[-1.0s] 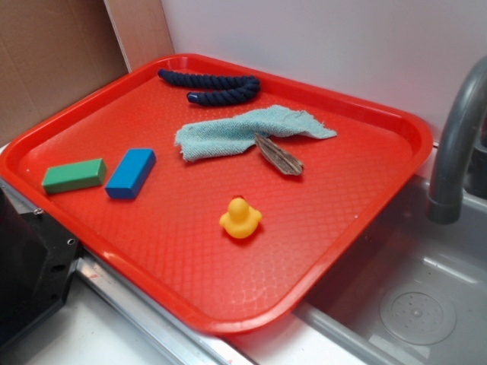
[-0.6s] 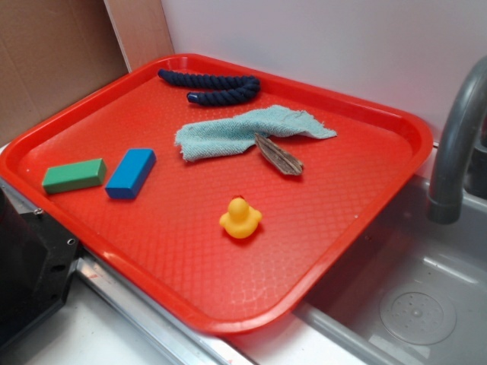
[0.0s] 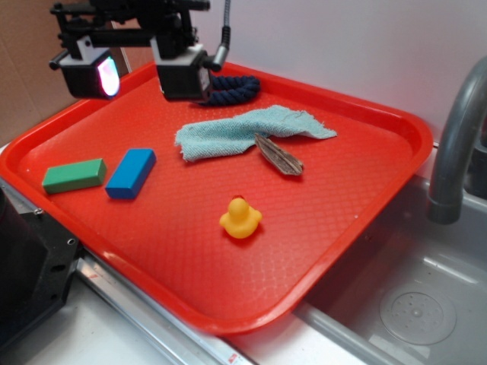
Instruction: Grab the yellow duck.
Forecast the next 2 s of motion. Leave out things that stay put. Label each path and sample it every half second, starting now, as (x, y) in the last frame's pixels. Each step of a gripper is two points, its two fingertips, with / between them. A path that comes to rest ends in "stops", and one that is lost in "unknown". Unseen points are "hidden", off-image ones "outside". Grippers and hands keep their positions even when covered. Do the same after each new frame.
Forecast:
yellow rubber duck: (240, 218) (240, 218) (240, 219) (239, 220) (181, 140)
black robot gripper: (109, 90)/(164, 93) (134, 119)/(183, 122) (177, 160)/(217, 169) (220, 202)/(251, 216) (174, 128)/(197, 138)

